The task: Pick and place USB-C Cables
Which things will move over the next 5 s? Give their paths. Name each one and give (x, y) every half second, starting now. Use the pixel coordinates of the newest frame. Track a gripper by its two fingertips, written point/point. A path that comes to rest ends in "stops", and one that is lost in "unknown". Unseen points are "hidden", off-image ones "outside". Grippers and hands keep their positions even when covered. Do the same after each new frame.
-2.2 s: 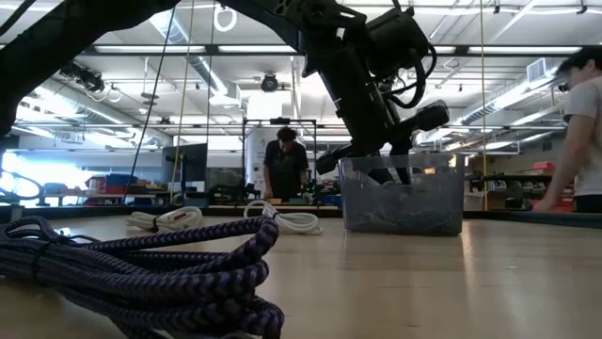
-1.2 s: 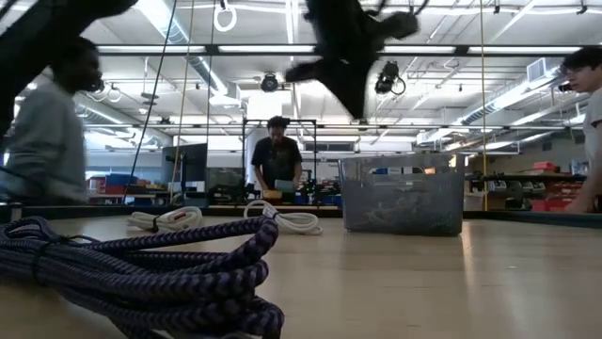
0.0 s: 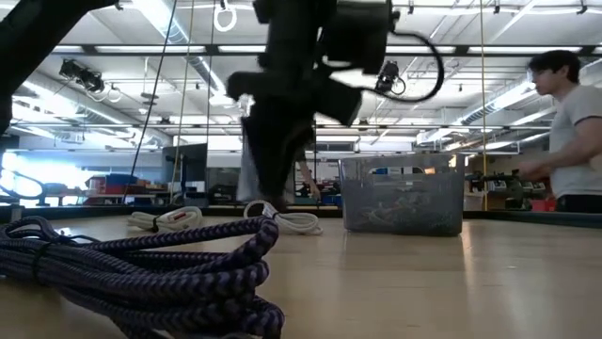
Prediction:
translucent plastic bin: (402, 195) (402, 195) (402, 195) (402, 195) (402, 195) (415, 195) (430, 195) (440, 195) stops
white coiled cable with black tie: (283, 218) (287, 220) (290, 219) (292, 219) (293, 218) (326, 167) (361, 111) (393, 89) (417, 132) (415, 145) (412, 155)
robot's left gripper: (275, 197)/(267, 195) (262, 219)/(250, 219) (295, 198)/(284, 196) (297, 200)/(287, 199) (289, 215)/(277, 213) (280, 229)/(277, 229) (328, 138)/(328, 138) (409, 73)/(411, 71) (429, 123)/(431, 121) (409, 150)/(412, 149) (410, 152)/(412, 151)

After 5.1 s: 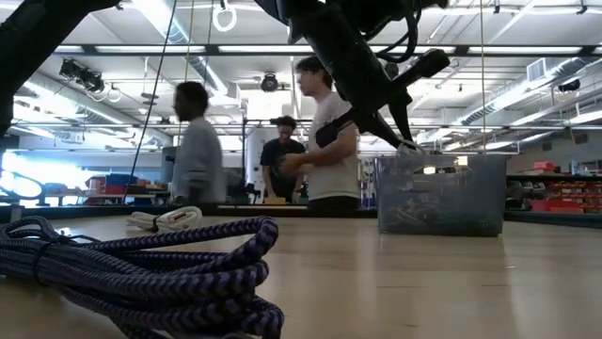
translucent plastic bin: (440, 195) (440, 195) (440, 195) (440, 195) (440, 195) (432, 194) (425, 194) stops
white coiled cable with black tie: (411, 158) (411, 158) (411, 158) (411, 158) (411, 158) (411, 158) (411, 158) (390, 170) (382, 173) (387, 183) (394, 196)
robot's left gripper: (410, 152)/(413, 151) (411, 153)/(413, 152) (413, 153)/(415, 152) (412, 154)/(414, 152) (412, 153)/(414, 152) (412, 153)/(414, 152) (412, 153)/(415, 152) (383, 170)/(386, 169) (380, 170)/(383, 169) (384, 185)/(387, 184) (382, 193)/(384, 192)
robot's right gripper: (403, 14)/(403, 14) (439, 61)/(439, 61) (490, 148)/(490, 148) (486, 152)/(486, 152) (483, 167)/(483, 167) (459, 179)/(459, 179) (447, 177)/(447, 177) (444, 159)/(444, 159) (440, 160)/(440, 160) (430, 156)/(430, 156) (431, 156)/(431, 156)

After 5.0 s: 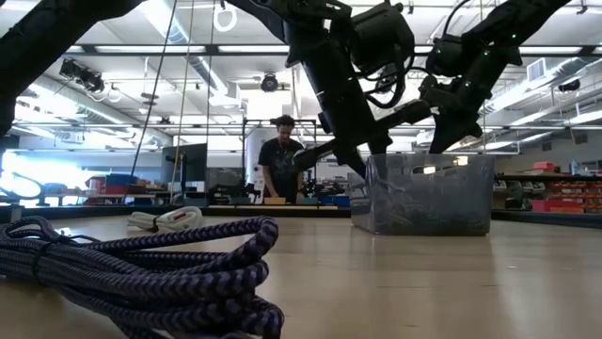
white coiled cable with red label: (166, 220) (166, 220) (166, 220) (166, 220) (166, 220) (166, 220) (166, 220) (180, 216) (253, 179) (356, 99) (384, 106)
robot's left gripper: (382, 193)/(384, 192) (383, 192)/(396, 187) (379, 168)/(388, 163) (313, 90)/(317, 87) (219, 83)/(218, 80) (178, 165)/(167, 166) (173, 223)/(154, 226) (185, 240)/(175, 241) (276, 183)/(278, 183) (375, 80)/(379, 76) (390, 94)/(394, 90)

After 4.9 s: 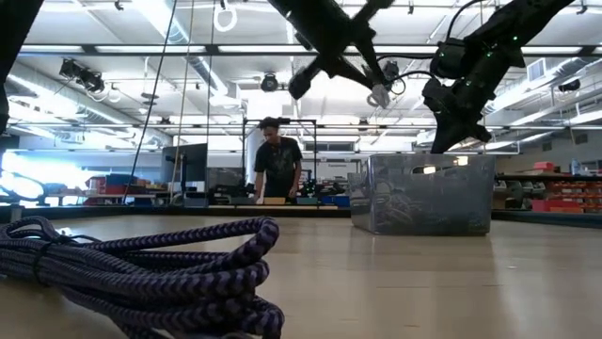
white coiled cable with red label: (379, 94) (402, 153) (400, 182) (397, 192) stops
robot's left gripper: (380, 87)/(385, 83) (398, 143)/(403, 139) (393, 181)/(398, 177) (392, 196)/(397, 192) (398, 186)/(410, 178) (383, 175)/(392, 171) (383, 173)/(400, 165) (399, 113)/(416, 99) (332, 34)/(341, 5) (250, 65)/(226, 47) (143, 87)/(79, 50)

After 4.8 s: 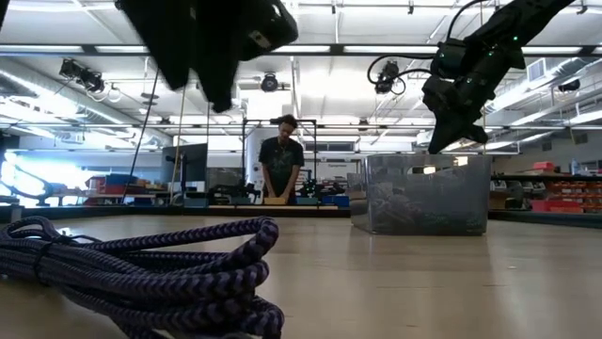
translucent plastic bin: (420, 194) (420, 194) (420, 194) (420, 194) (420, 194) (420, 194) (419, 194) (413, 194) (408, 195) stops
purple braided cable: (134, 278) (134, 278) (134, 278) (134, 278) (226, 216) (341, 140) (434, 86) (438, 122) (442, 159) (429, 170) (422, 178)
robot's left gripper: (215, 105)/(177, 87) (46, 54)/outside (149, 184)/(72, 170) (122, 236)/outside (158, 272)/(150, 274) (364, 168)/(368, 165) (441, 56)/(444, 52) (451, 127)/(454, 124) (430, 153)/(433, 150) (431, 144)/(434, 142) (411, 160)/(414, 157)

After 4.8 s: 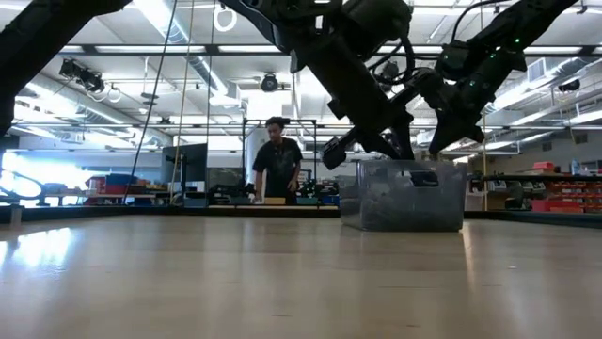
purple braided cable: (420, 176) (425, 181) (428, 187) (426, 192) (426, 192) (426, 192) (426, 192) (426, 192) (426, 192) (422, 193) (419, 193)
robot's left gripper: (410, 162)/(413, 160) (418, 161)/(420, 159) (419, 180)/(422, 177) (421, 176)/(431, 167) (464, 77)/(469, 63) outside outside outside outside stops
robot's right gripper: (430, 152)/(430, 152) (427, 150)/(427, 150) (427, 149)/(427, 149) (427, 149)/(427, 149) (432, 151)/(432, 151) (437, 153)/(437, 153) (400, 128)/(400, 128) (395, 41)/(395, 41) (462, 103)/(461, 112) (470, 165)/(459, 170) (444, 131)/(435, 139)

